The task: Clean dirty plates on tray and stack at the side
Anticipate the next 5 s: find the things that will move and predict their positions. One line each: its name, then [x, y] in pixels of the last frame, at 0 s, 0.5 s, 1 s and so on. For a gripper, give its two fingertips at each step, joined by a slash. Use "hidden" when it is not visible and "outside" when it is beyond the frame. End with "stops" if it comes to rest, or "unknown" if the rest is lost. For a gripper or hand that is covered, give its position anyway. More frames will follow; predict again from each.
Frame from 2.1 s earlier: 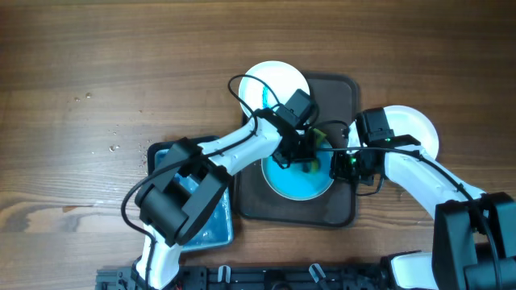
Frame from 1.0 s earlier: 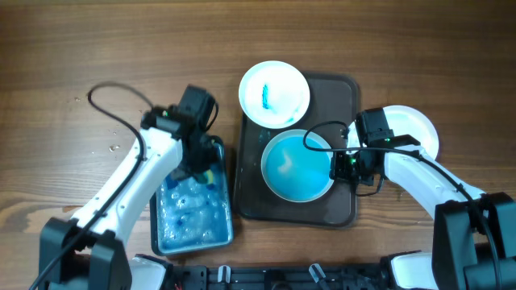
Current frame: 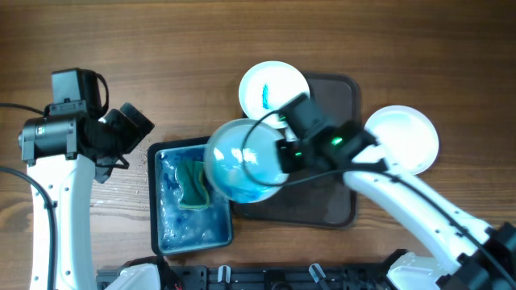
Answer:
white plate: [246, 160] [218, 163] [202, 160] [204, 148] [205, 146] [242, 133] [323, 104] [394, 125] [397, 161] [400, 189] [400, 190]
robot's right gripper: [284, 152]/[284, 152] [248, 144]/[248, 144] [227, 151]/[227, 151] [229, 139]/[229, 139] [229, 139]/[230, 138] [231, 140]/[231, 140] [346, 100]/[346, 100] [440, 154]/[440, 154] [420, 136]/[433, 148] [368, 142]/[385, 150] [364, 165]/[377, 170]

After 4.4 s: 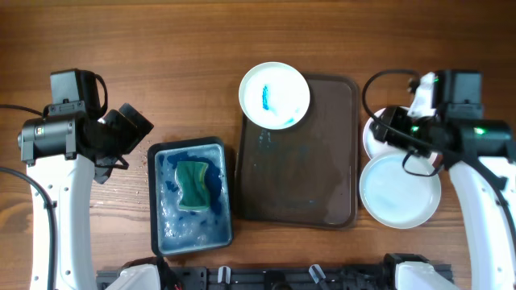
white plate: [400, 189] [400, 190] [400, 191] [401, 192] [401, 175] [401, 158] [401, 141] stops
white plate: [274, 95] [274, 95] [274, 95] [274, 95] [274, 95] [274, 95] [274, 95] [273, 96] [292, 110] [298, 146] [295, 165]
robot's left gripper: [113, 162]/[144, 128] [113, 162]/[144, 128] [113, 162]/[144, 128] [113, 162]/[144, 128] [113, 162]/[144, 128] [113, 162]/[144, 128] [113, 162]/[144, 128] [113, 162]/[144, 128] [113, 162]/[144, 128] [113, 162]/[144, 128] [145, 158]/[171, 137]
robot's right gripper: [371, 130]/[388, 137] [367, 167]/[380, 173] [363, 169]/[376, 173] [367, 173]/[368, 174] [369, 148]/[370, 148] [358, 129]/[374, 127] [317, 87]/[335, 87] [302, 93]/[307, 93] [320, 106]/[320, 106] [338, 150]/[339, 150] [330, 165]/[340, 165]

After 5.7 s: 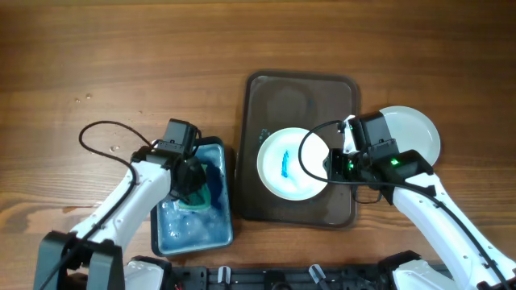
green and yellow sponge: [194, 187] [193, 188] [193, 187] [192, 188] [191, 190] [191, 191] [192, 187] [195, 167] [221, 150] [261, 153] [280, 154]
robot's left gripper: [190, 186]/[193, 184] [181, 187]/[203, 178] [190, 173]/[190, 172] [175, 177]/[198, 169] [193, 195]/[193, 195] [179, 187]/[204, 177] [189, 189]/[190, 189] [188, 158]/[188, 158] [226, 139]/[226, 139] [288, 147]/[288, 147] [266, 158]/[266, 158]
robot's right gripper: [325, 164]/[335, 164] [325, 165]/[335, 166] [325, 165]/[335, 166] [325, 165]/[335, 166] [324, 165]/[335, 166] [324, 165]/[335, 166] [326, 164]/[343, 168] [331, 157]/[348, 159] [328, 161]/[329, 161] [327, 162]/[327, 162] [324, 163]/[325, 163]

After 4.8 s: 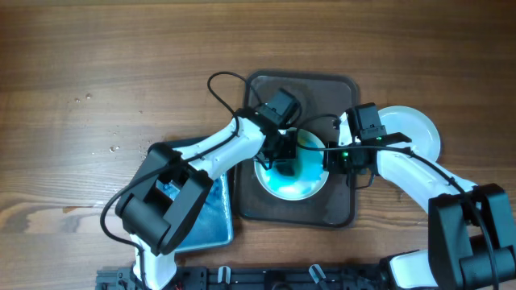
white plate: [291, 164] [291, 160] [292, 159] [289, 162] [288, 163] [287, 163] [276, 173] [257, 180] [217, 180] [195, 173] [195, 164]
green and yellow sponge: [288, 155] [275, 148] [309, 156] [278, 161] [243, 157] [211, 153] [204, 169] [199, 180] hidden hidden hidden
robot's left gripper: [286, 157]/[286, 157] [273, 152]/[273, 152] [320, 169]/[320, 169] [275, 168]/[275, 168] [257, 159]/[257, 159] [202, 151]/[202, 151] [182, 189]/[203, 180] [136, 151]/[171, 124] [121, 153]/[156, 124] stops
robot's right gripper: [326, 163]/[326, 163] [324, 165]/[324, 165] [326, 164]/[326, 165] [323, 166]/[323, 166] [322, 166]/[323, 166] [323, 164]/[323, 164] [329, 162]/[329, 162] [287, 164]/[288, 164] [248, 163]/[249, 163] [219, 165]/[219, 165] [216, 153]/[216, 153]

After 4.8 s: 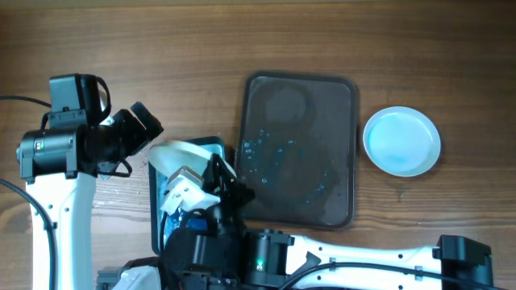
white plate: [193, 165] [196, 162] [202, 163] [212, 161] [214, 165] [206, 177] [205, 173] [221, 154] [269, 132] [318, 134] [367, 137]
robot's right gripper: [214, 155]/[215, 155] [216, 153]/[216, 153] [216, 153]/[217, 153] [258, 139]/[258, 139] [250, 159]/[250, 159] [227, 167]/[227, 167] [218, 164]/[218, 163] [245, 140]/[245, 140] [336, 110]/[336, 110] [422, 156]/[422, 156] [416, 120]/[428, 128]

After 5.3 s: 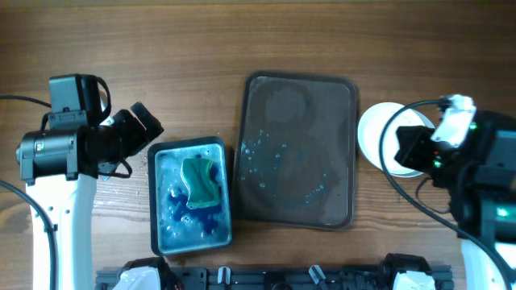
robot's left gripper: [121, 153]/[156, 123] [121, 153]/[156, 124] [121, 153]/[156, 124] [121, 153]/[156, 124] [121, 153]/[156, 124] [121, 153]/[156, 124] [121, 153]/[156, 124] [121, 153]/[156, 124] [127, 140]/[168, 118] [146, 141]/[187, 140] [154, 152]/[192, 154]
robot's right gripper: [396, 130]/[396, 130] [352, 139]/[353, 139] [360, 124]/[360, 124] [315, 183]/[342, 163] [352, 164]/[393, 151] [366, 156]/[405, 155] [362, 150]/[401, 146] stops

